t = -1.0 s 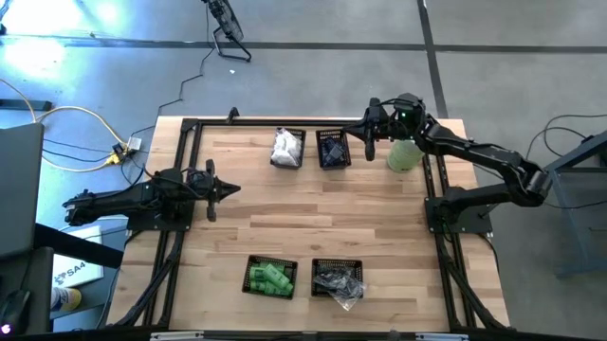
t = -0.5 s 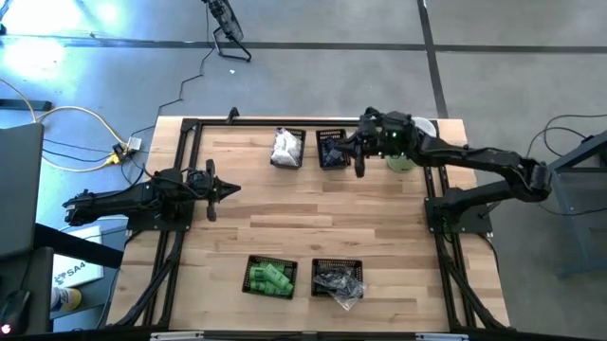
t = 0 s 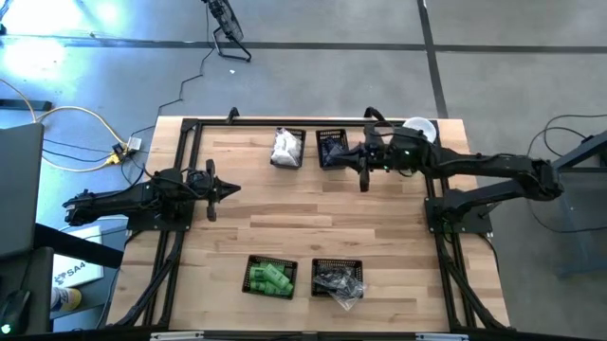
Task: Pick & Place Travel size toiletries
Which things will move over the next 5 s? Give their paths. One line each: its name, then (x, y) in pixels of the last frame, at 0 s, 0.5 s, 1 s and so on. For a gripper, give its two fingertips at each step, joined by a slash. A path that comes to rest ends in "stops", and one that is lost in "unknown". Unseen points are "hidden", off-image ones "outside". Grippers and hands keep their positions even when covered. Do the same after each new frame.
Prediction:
robot's right gripper: (334, 157)/(334, 157) (359, 160)/(359, 160) (367, 169)/(367, 169) (388, 171)/(388, 171) (397, 172)/(397, 172) (391, 175)/(391, 175) (381, 184)/(381, 184) stops

